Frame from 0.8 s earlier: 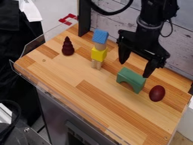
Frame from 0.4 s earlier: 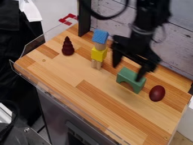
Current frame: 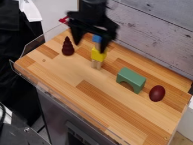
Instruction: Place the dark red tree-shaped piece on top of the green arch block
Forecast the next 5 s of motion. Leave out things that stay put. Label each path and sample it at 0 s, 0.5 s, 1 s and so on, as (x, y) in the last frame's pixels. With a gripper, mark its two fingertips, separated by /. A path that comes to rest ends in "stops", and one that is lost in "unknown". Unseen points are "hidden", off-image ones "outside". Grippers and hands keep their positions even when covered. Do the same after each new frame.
dark red tree-shaped piece: (68, 47) (68, 47) (68, 47) (68, 47) (70, 48) (75, 48) (75, 30) (94, 16) (121, 37) (141, 61) (140, 69)
black robot gripper: (77, 45)/(102, 53) (70, 39)/(93, 45) (63, 33)/(84, 37) (57, 36)/(77, 39) (59, 43)/(75, 45) (69, 46)/(79, 48) (69, 27)/(79, 29) (88, 12)/(100, 15) (115, 33)/(127, 37) (136, 57)/(147, 62) (135, 65)/(146, 70)

